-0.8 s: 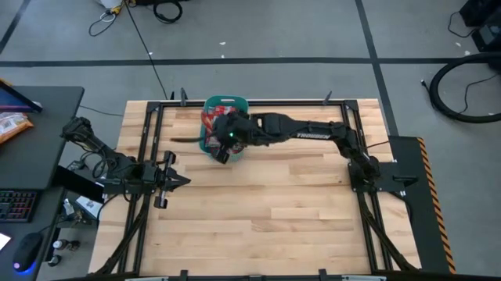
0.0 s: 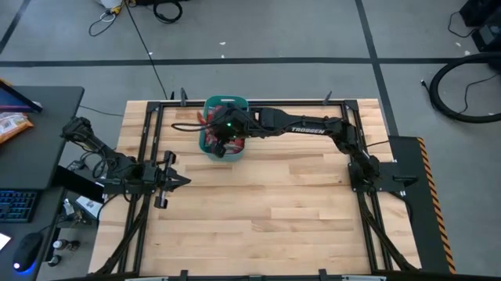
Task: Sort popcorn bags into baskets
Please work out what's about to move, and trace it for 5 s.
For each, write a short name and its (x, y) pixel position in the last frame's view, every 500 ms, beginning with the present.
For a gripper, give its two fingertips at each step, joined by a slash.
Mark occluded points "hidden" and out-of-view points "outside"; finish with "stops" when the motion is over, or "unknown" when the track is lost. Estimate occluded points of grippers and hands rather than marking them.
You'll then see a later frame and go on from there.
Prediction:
robot's left gripper: (190, 181)/(190, 182) (191, 182)/(190, 182) (191, 182)/(190, 182) (191, 182)/(191, 183) (191, 182)/(191, 183) (188, 181)/(187, 181) (182, 175)/(182, 176) (184, 172)/(184, 173) (187, 179)/(186, 180) (187, 178)/(187, 179) (188, 183)/(187, 184)
robot's right gripper: (211, 132)/(211, 132) (207, 126)/(207, 126) (216, 120)/(216, 119) (227, 120)/(230, 119) (226, 117)/(228, 115) (230, 134)/(233, 131) (246, 152)/(248, 149) (271, 157)/(272, 155) (288, 159)/(289, 157) (302, 152)/(302, 150) (307, 148)/(308, 146)

